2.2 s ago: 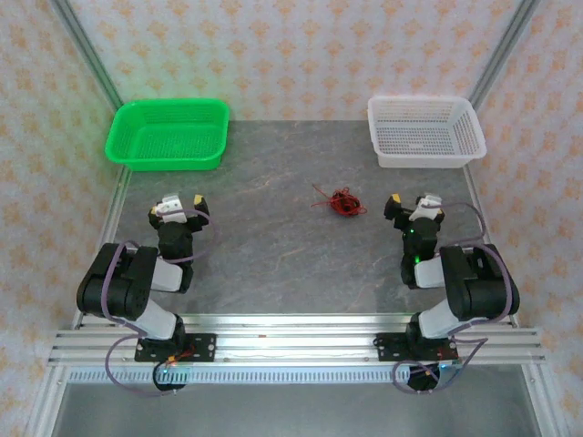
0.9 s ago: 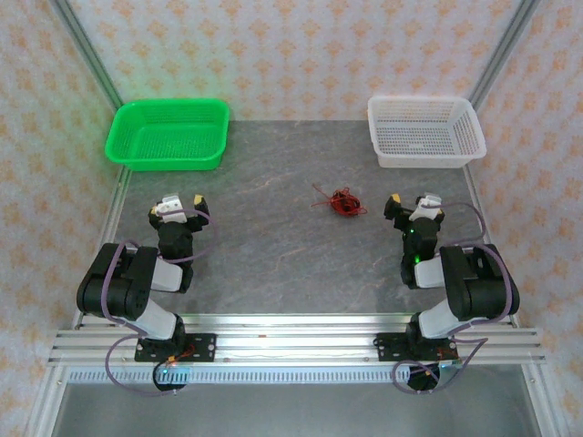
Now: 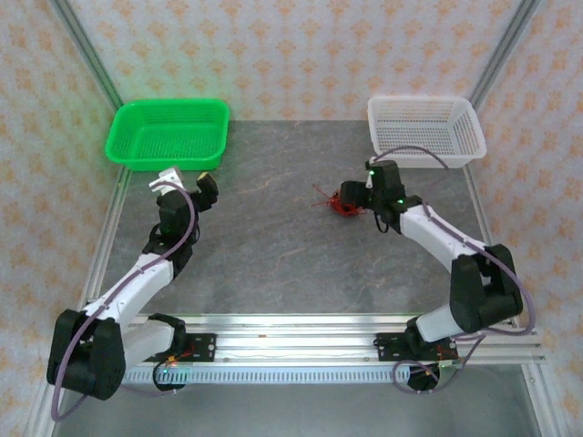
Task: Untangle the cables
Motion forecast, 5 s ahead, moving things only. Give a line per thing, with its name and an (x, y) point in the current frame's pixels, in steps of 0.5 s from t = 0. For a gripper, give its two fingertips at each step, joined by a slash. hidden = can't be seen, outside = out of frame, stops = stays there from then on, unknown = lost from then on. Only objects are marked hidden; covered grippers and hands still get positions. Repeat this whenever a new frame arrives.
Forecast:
red cable: (343, 202) (343, 202) (341, 202) (331, 202) (313, 207) (304, 215) (301, 214) (301, 213) (301, 210) (295, 201) (285, 193)
black cable: (346, 202) (346, 202) (344, 202) (334, 203) (316, 209) (306, 217) (305, 218) (305, 217) (304, 213) (300, 204) (291, 195)
orange cable: (344, 204) (344, 204) (341, 204) (331, 204) (313, 209) (304, 219) (302, 219) (302, 218) (303, 216) (298, 208) (288, 198)
robot's left gripper: (175, 187)/(203, 175) (182, 195)/(208, 182) (183, 199)/(210, 186) (196, 201)/(222, 189) (245, 208)/(268, 208) (273, 205)/(293, 212) (283, 207)/(300, 212) (290, 210)/(300, 213) (295, 207)/(296, 207) (281, 194)/(282, 194) (267, 188)/(268, 188)
robot's right gripper: (346, 190)/(372, 192) (342, 206)/(365, 199) (342, 207)/(353, 203) (344, 209)/(345, 209) (329, 214)/(330, 213) (316, 221)/(317, 220) (316, 222)/(316, 221) (315, 220)/(315, 219) (316, 218)/(317, 216) (318, 204)/(328, 197) (312, 198)/(324, 200)

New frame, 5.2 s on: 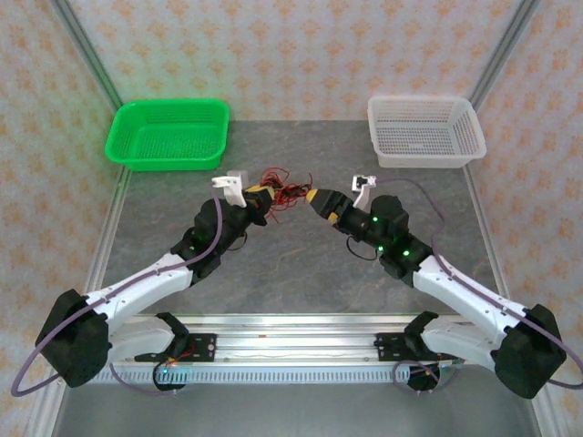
red cable: (281, 189) (279, 192) (274, 193) (270, 192) (276, 190) (288, 194) (293, 198) (289, 198) (279, 201) (277, 206) (284, 225)
black cable: (288, 191) (283, 193) (276, 194) (271, 192) (277, 191) (288, 195) (293, 196) (290, 197) (281, 202) (279, 208) (284, 225)
orange cable: (284, 195) (281, 198) (276, 198) (274, 197) (280, 194) (288, 200) (292, 204) (289, 203) (278, 205) (275, 212) (282, 231)
robot's left gripper: (268, 186)/(269, 187) (270, 191)/(272, 191) (263, 191)/(265, 191) (251, 193)/(255, 193) (238, 195)/(262, 198) (243, 194)/(265, 200) (267, 192)/(291, 201) (268, 196)/(290, 204) (269, 201)/(277, 204) (265, 209)/(266, 209) (256, 211)/(266, 214)
robot's right gripper: (310, 194)/(321, 203) (293, 191)/(302, 206) (292, 192)/(293, 194) (290, 189)/(292, 190) (298, 184)/(299, 183) (304, 179)/(306, 178) (299, 187)/(301, 185) (295, 189)/(297, 187) (293, 201)/(294, 199) (293, 202)/(294, 201) (297, 209)/(298, 208)

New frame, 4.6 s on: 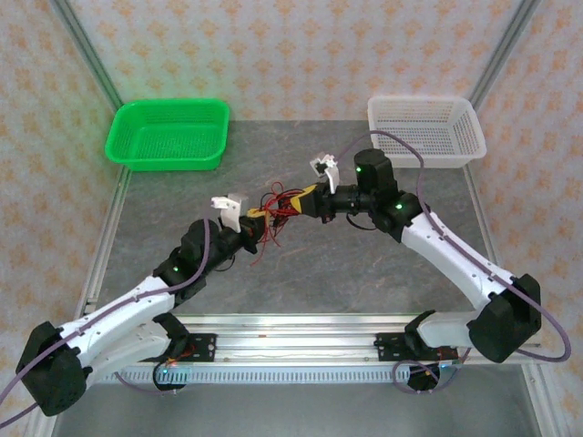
red cable: (278, 208) (286, 229) (266, 227) (277, 237) (288, 242) (295, 247) stops
black cable: (279, 208) (285, 229) (269, 229) (279, 237) (290, 242) (298, 246) (300, 246) (303, 246) (303, 246) (300, 246) (296, 247)
orange cable: (275, 214) (284, 236) (263, 232) (275, 241) (287, 247) (295, 251) (299, 252) stops
robot's left gripper: (266, 211)/(266, 212) (251, 210)/(264, 213) (235, 204)/(248, 204) (243, 212)/(253, 211) (260, 234)/(271, 234) (271, 244)/(281, 244) (276, 249)/(287, 250) (273, 248)/(285, 248) (272, 248)/(284, 247) (270, 248)/(282, 248) (263, 250)/(276, 250)
robot's right gripper: (293, 201)/(294, 200) (298, 215)/(300, 215) (280, 217)/(281, 217) (294, 233)/(296, 233) (305, 243)/(307, 243) (312, 246)/(314, 246) (312, 245)/(316, 245) (323, 243)/(339, 247) (312, 244)/(327, 247) (294, 241)/(306, 243) (299, 245)/(300, 245)

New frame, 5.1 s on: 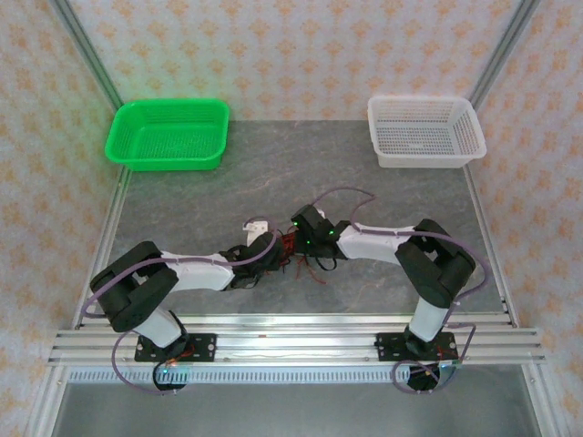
red cable: (296, 247) (302, 251) (306, 252) (306, 254) (306, 254) (304, 251) (304, 250) (306, 251) stops
black cable: (295, 247) (299, 249) (302, 251) (302, 253) (304, 254) (304, 254) (305, 255) (308, 256) stops
orange cable: (301, 251) (307, 255) (310, 257) (310, 257) (310, 258) (307, 255) (307, 255) (310, 256) (314, 258) stops
robot's left gripper: (261, 250)/(274, 249) (253, 248)/(265, 248) (264, 219)/(280, 220) (257, 217)/(277, 218) (251, 234)/(270, 233) (255, 239)/(273, 240) (266, 244)/(283, 244) (285, 244)/(302, 245) (275, 252)/(292, 253) (273, 248)/(291, 250) (274, 243)/(292, 246)
robot's right gripper: (302, 245)/(302, 245) (319, 245)/(319, 245) (323, 250)/(331, 250) (304, 235)/(319, 236) (301, 247)/(313, 247) (308, 245)/(309, 245) (319, 247)/(319, 247) (324, 248)/(324, 248) (341, 246)/(342, 246) (333, 247)/(345, 246) (320, 239)/(337, 235)

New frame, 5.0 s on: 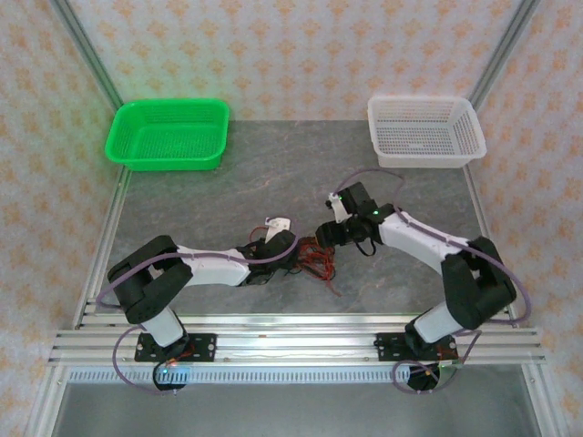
red cable: (309, 253) (306, 255) (305, 244) (302, 225) (308, 223) (316, 227) (318, 229) (320, 229) (323, 229) (319, 228) (317, 225)
black cable: (312, 259) (309, 258) (308, 247) (309, 236) (313, 231) (316, 236) (317, 239) (318, 239) (318, 238) (312, 232) (308, 229)
orange cable: (315, 259) (312, 262) (311, 252) (308, 241) (311, 239) (317, 243) (319, 247) (321, 246) (325, 245) (322, 240) (320, 237)
robot's left gripper: (274, 243)/(292, 246) (272, 239)/(290, 243) (265, 224)/(287, 227) (263, 237)/(287, 240) (278, 246)/(300, 250) (291, 242)/(313, 246) (294, 240)/(313, 245) (287, 241)/(305, 243) (260, 239)/(279, 239) (241, 234)/(262, 233) (230, 223)/(252, 222)
robot's right gripper: (321, 239)/(337, 235) (317, 252)/(325, 250) (320, 240)/(320, 240) (323, 235)/(323, 235) (324, 232)/(324, 233) (331, 244)/(331, 244) (334, 248)/(334, 248) (341, 248)/(341, 248) (353, 250)/(354, 250) (359, 237)/(360, 237) (363, 236)/(372, 237)

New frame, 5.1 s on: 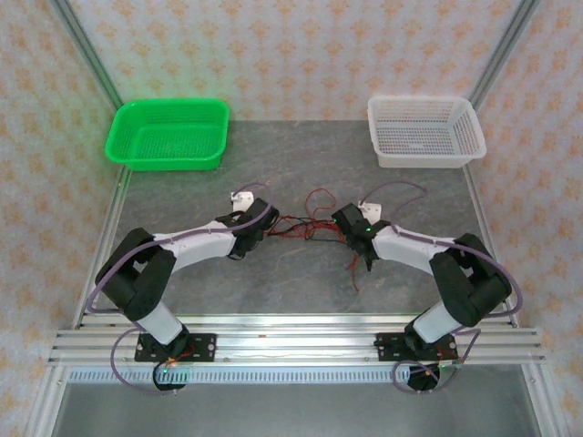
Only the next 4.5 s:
robot's left gripper: (229, 223)/(250, 221) (227, 213)/(255, 212) (231, 216)/(260, 216) (246, 229)/(271, 230) (240, 233)/(265, 230) (238, 232)/(262, 228) (238, 232)/(262, 227) (237, 231)/(261, 227) (229, 228)/(252, 223) (216, 226)/(242, 220)
robot's right gripper: (362, 236)/(375, 237) (347, 215)/(367, 220) (323, 220)/(343, 221) (324, 227)/(342, 226) (337, 232)/(354, 231) (362, 228)/(378, 230) (331, 240)/(350, 243) (334, 242)/(353, 244) (372, 236)/(391, 239) (387, 219)/(399, 221)

